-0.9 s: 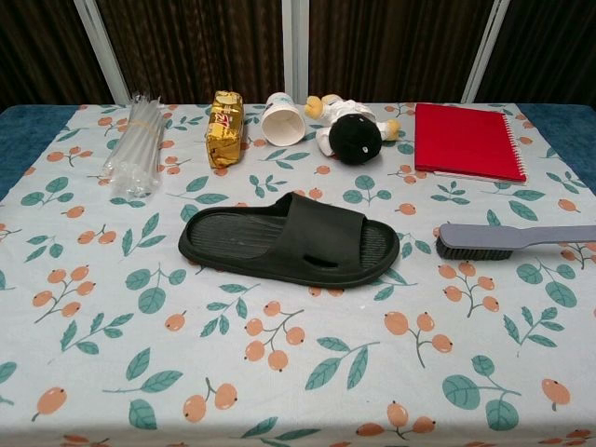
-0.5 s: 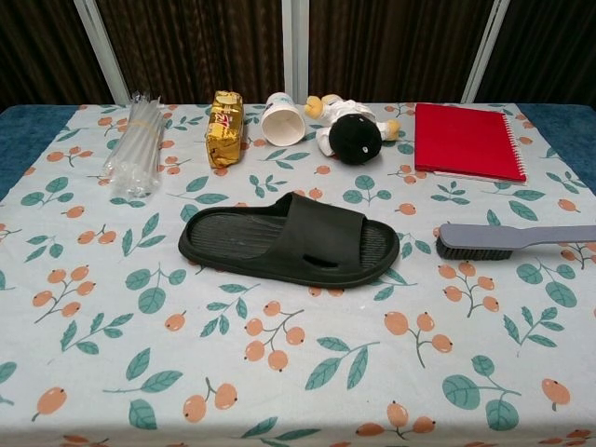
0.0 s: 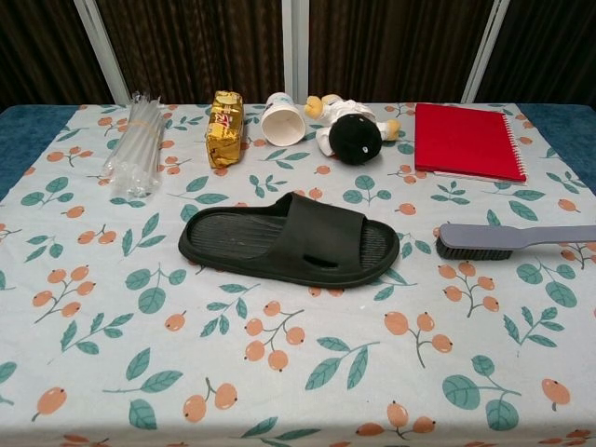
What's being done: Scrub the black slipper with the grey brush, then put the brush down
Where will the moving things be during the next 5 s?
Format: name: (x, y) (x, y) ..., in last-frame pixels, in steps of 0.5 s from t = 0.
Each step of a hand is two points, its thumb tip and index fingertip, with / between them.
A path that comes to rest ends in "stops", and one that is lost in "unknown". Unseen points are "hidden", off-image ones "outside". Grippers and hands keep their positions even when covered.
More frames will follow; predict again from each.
grey brush: (515, 239) (515, 239) (515, 239) (508, 238) (501, 209) (502, 133) (462, 129) (406, 154) (373, 183) (377, 203) (383, 193)
left robot hand: outside outside outside outside outside (14, 190)/(65, 75) (168, 237)/(231, 147) (215, 266)/(278, 188) (228, 263)/(274, 205) (230, 257)/(272, 204) (230, 255)/(272, 204)
right robot hand: outside (585, 253)/(542, 205) (565, 272)/(535, 230) (539, 273)/(524, 227) (521, 234)/(524, 208) (521, 153)/(530, 132) (485, 141)/(494, 121) (425, 164)/(431, 142) (389, 190)/(393, 170) (394, 216)/(395, 194) (399, 206)/(402, 185)

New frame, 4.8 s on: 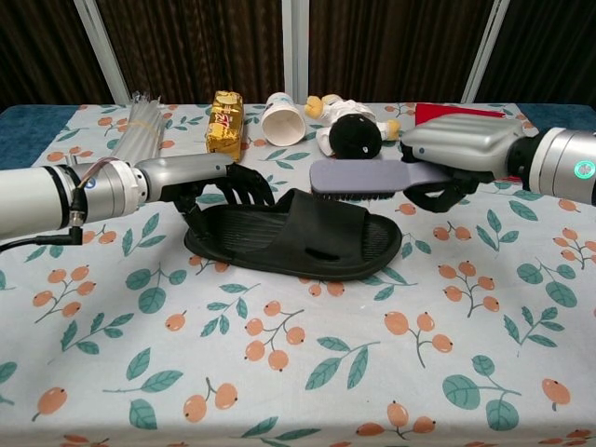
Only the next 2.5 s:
grey brush: (389, 177) (374, 217) (369, 226) (367, 227) (431, 178) (450, 199)
left robot hand: (231, 255)/(273, 204) (229, 254)/(271, 204) (229, 254)/(269, 204) (228, 253)/(267, 203) (219, 247)/(271, 175) (145, 194)/(188, 101)
right robot hand: (404, 192)/(410, 170) (391, 228)/(390, 206) (386, 237)/(384, 214) (384, 239)/(382, 216) (445, 196)/(449, 171) (492, 214)/(457, 169)

